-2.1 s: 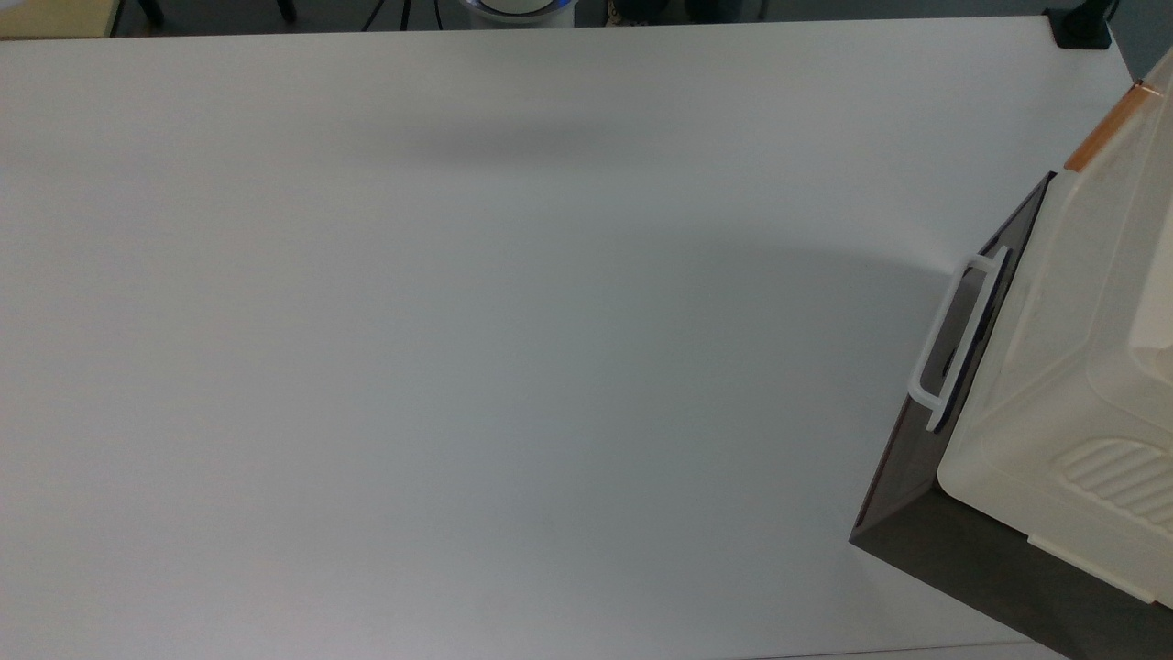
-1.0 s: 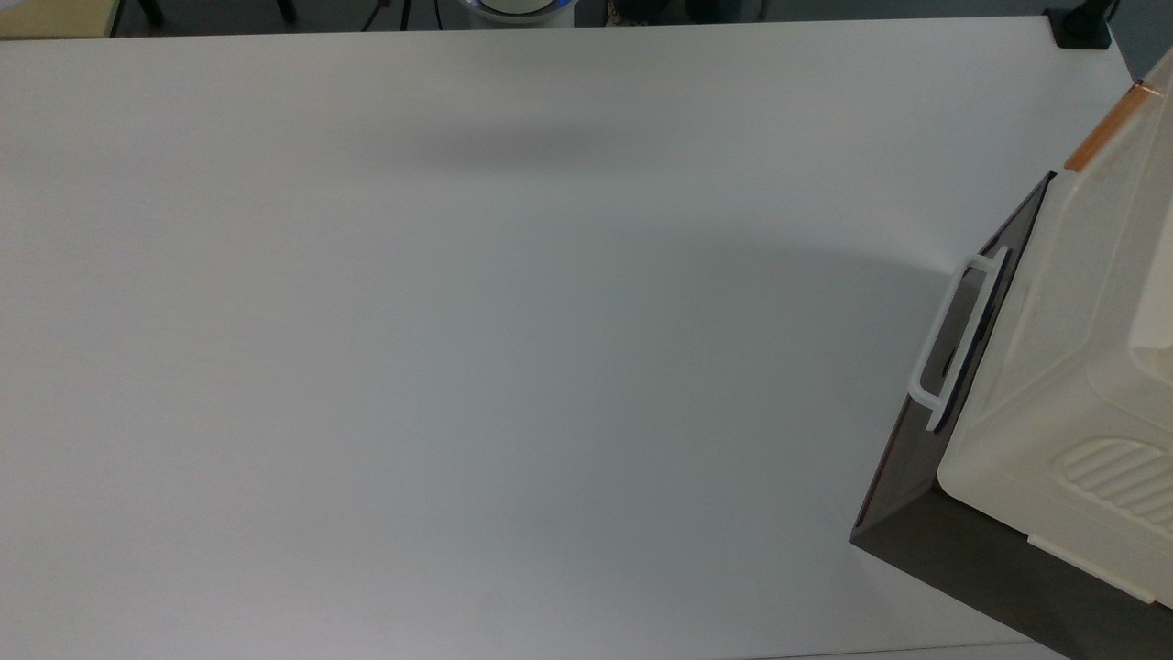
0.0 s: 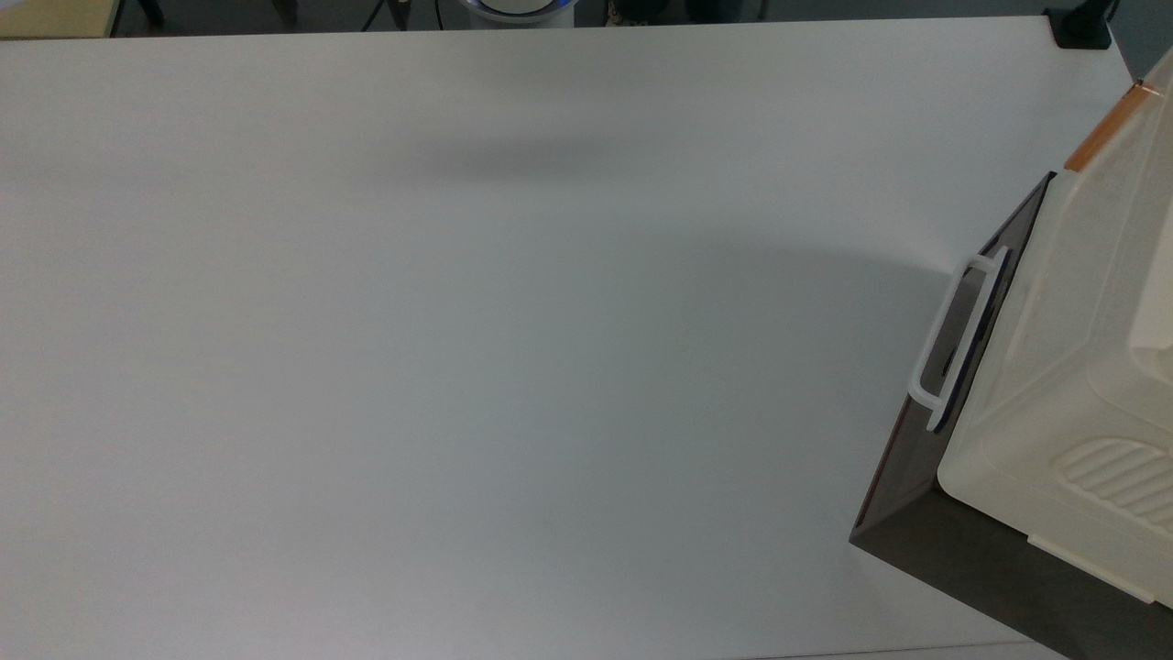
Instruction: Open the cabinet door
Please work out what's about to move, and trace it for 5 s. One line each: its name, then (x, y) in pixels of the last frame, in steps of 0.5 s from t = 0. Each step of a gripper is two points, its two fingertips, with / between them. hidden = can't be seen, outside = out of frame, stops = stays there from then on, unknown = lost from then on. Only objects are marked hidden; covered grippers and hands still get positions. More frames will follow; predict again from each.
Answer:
black two-finger gripper: (290, 28)/(403, 28) (288, 24)/(402, 28) (291, 25)/(409, 18) (398, 58)/(513, 24) (569, 85)/(672, 27) (748, 102)/(829, 33) (896, 109)/(955, 38) (996, 105)/(1045, 37) (1047, 134)/(1096, 70) (1084, 139)/(1122, 82) (1087, 147)/(1117, 98)

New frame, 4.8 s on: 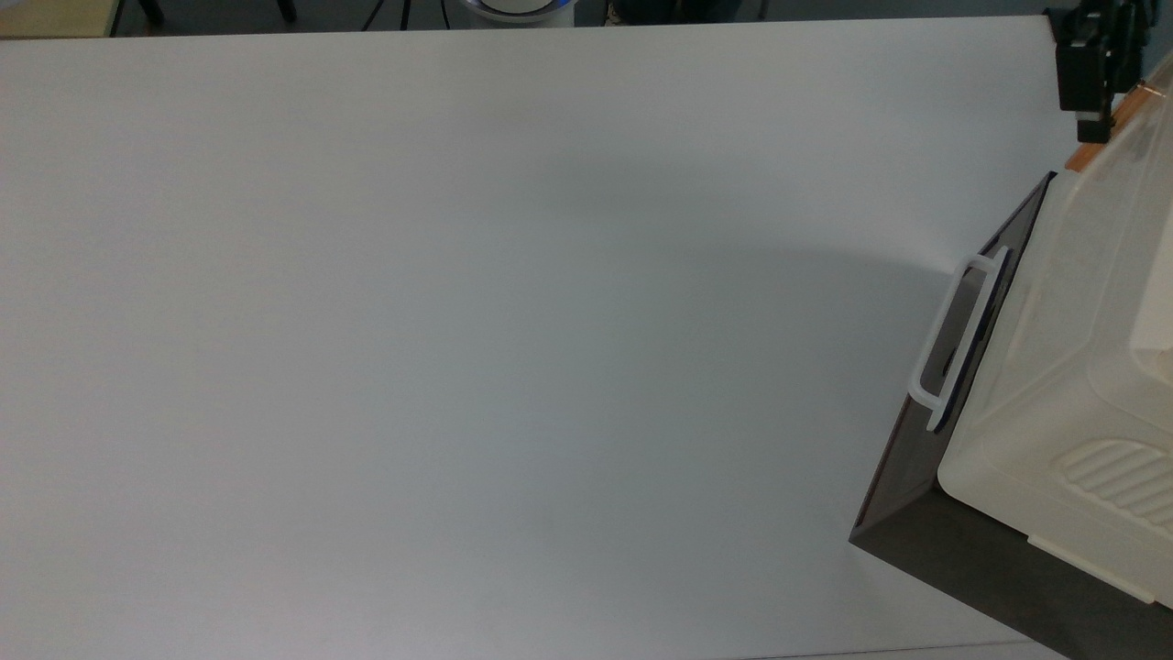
cream cabinet door with orange handle: (1068, 249) (1070, 249) (1072, 249) (1072, 249) (1074, 249) (1061, 246) (1045, 240) stops
black two-finger gripper: (1092, 141)/(1125, 88) (1082, 154)/(1107, 109) (1085, 156)/(1105, 120) (1090, 151)/(1107, 118) (1090, 148)/(1107, 117) (1065, 138)/(1082, 105) (968, 108)/(1018, 59) (684, 57)/(785, 21) (429, 30)/(549, 25) (366, 28)/(487, 27) (498, 51)/(621, 35)

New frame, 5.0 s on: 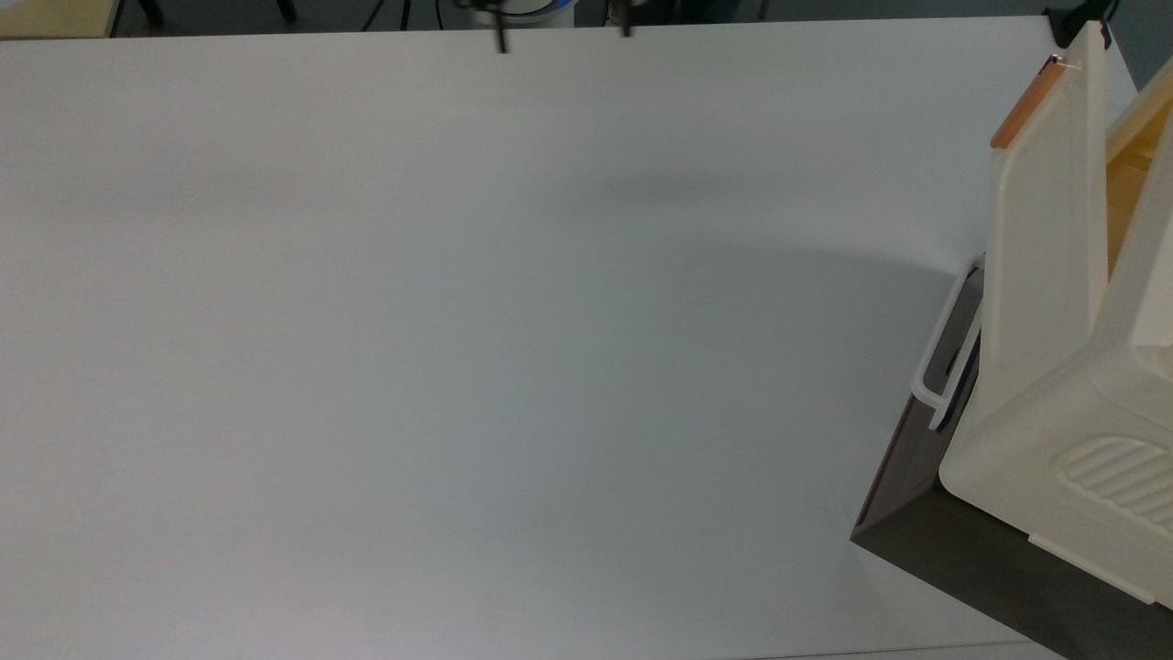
cream cabinet door with orange handle: (1039, 238) (1039, 238) (1038, 238) (1037, 238) (1033, 238) (961, 244) (876, 300) (846, 355) (852, 338) stops
black two-finger gripper: (502, 51)/(625, 35) (789, 78)/(899, 40) (940, 40)/(1054, 3) (993, 57)/(1105, 17) (980, 80)/(1098, 49) (849, 129)/(982, 106) (647, 107)/(791, 98) (565, 84)/(700, 72) (413, 36)/(534, 33) outside outside

